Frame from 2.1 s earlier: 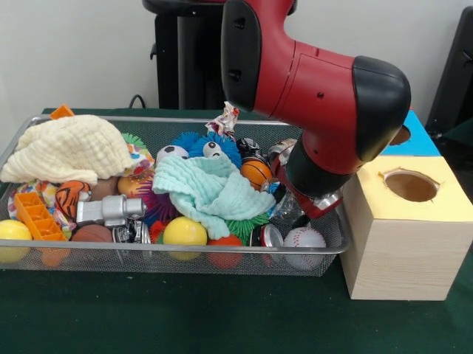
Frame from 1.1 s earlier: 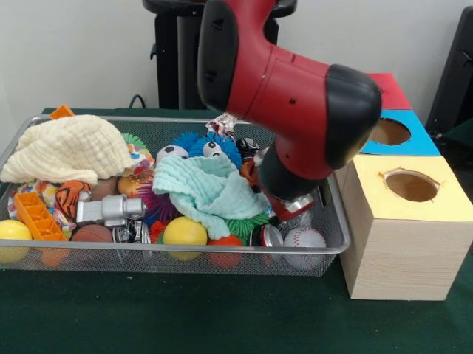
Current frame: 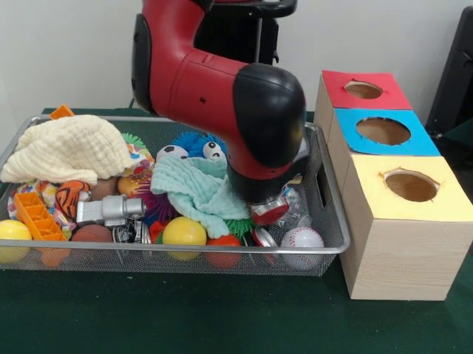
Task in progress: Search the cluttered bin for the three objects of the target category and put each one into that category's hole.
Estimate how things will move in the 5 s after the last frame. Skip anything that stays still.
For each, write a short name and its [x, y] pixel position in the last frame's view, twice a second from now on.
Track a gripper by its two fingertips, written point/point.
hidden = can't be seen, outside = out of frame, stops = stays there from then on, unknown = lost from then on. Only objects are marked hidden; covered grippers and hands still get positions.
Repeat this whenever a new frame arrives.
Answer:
crushed clear plastic bottle: [290, 206] [288, 206] [289, 207] [292, 206] [294, 203] [297, 200] [298, 201] [303, 201] [307, 198] stops
gripper: [256, 229]/[244, 209] [258, 230]/[247, 210] [260, 231]/[250, 211] [265, 231]/[257, 210] [271, 218]/[265, 197] [274, 210]/[268, 188] [275, 218]/[269, 196] [288, 217]/[282, 194] [298, 212]/[292, 190] [298, 213]/[292, 190] [286, 213]/[279, 191]

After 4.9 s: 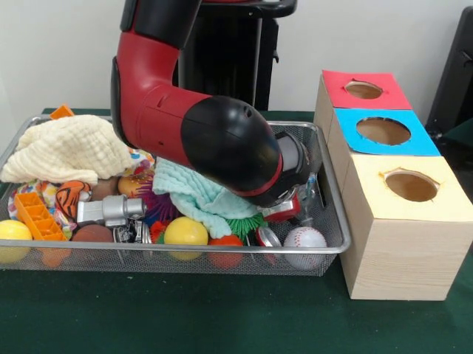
small orange basketball: hidden [263, 181] [268, 183] [277, 188] stops
gripper: [291, 214]/[284, 192] [275, 201]/[266, 180] [272, 178]/[263, 156] [263, 237]/[254, 218] [269, 222]/[255, 205] [275, 174]/[256, 159] [267, 168]/[247, 155] [289, 170]/[269, 159] [322, 167]/[300, 158] [334, 196]/[309, 189] [333, 204]/[308, 197]

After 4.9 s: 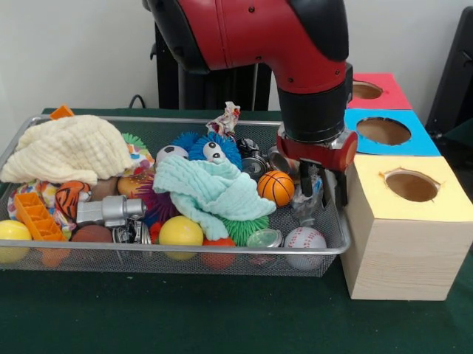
gripper: [333, 203]/[309, 196] [332, 203]/[307, 196] [329, 202]/[304, 194] [318, 195]/[293, 187] [313, 192]/[289, 184] [313, 194]/[289, 185] [315, 201]/[292, 193] [317, 215]/[293, 207] [308, 221]/[285, 213] [307, 223]/[285, 213] [306, 228]/[285, 217]

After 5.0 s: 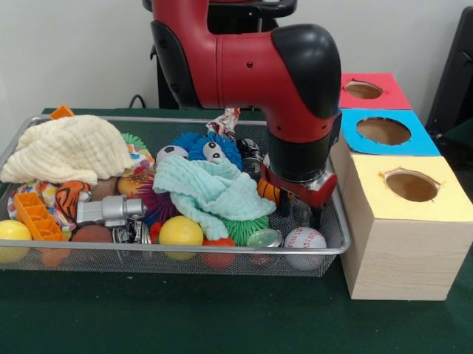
crushed clear plastic bottle: [305, 200] [307, 198] [305, 199] [305, 200] [305, 200] [306, 202] [297, 188] [297, 187] [294, 198] [288, 208] [289, 208]
small orange basketball: [275, 189] hidden [273, 189] [273, 189] [273, 189] [273, 189] [263, 166] [256, 175] stops
crushed black can: [251, 159] [251, 159] [251, 159] [251, 159] [251, 159] [251, 157] [244, 148] [250, 151] hidden [249, 151] [249, 151]
gripper: [306, 228]/[285, 217] [302, 238]/[282, 226] [305, 229]/[286, 218] [317, 219]/[298, 208] [319, 220]/[299, 209] [313, 226]/[292, 216] [305, 192]/[284, 181] [303, 166]/[283, 154] [298, 178]/[278, 167] [294, 191]/[274, 181] [294, 191]/[273, 181]

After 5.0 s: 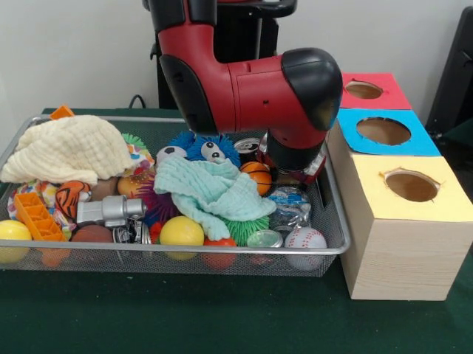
crushed clear plastic bottle: [289, 208] [289, 208] [287, 211] [286, 216] [286, 223] [287, 222] [289, 218] [286, 221] stops
gripper: [294, 191]/[273, 181] [294, 193]/[273, 184] [292, 191]/[271, 182] [299, 207]/[278, 199] [299, 212]/[278, 205] [299, 212]/[279, 204] [301, 201]/[281, 193] [300, 209]/[280, 200] [299, 212]/[279, 203] stops

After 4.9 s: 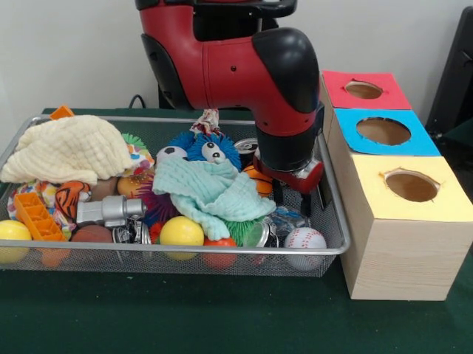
gripper: [299, 213]/[279, 204] [299, 212]/[278, 202] [300, 216]/[279, 207] [303, 216]/[281, 207] [307, 224]/[284, 215] [311, 233]/[287, 225] [312, 233]/[288, 225] [315, 227]/[291, 218] [313, 215]/[288, 204] [308, 214]/[283, 203] [298, 212]/[273, 200]

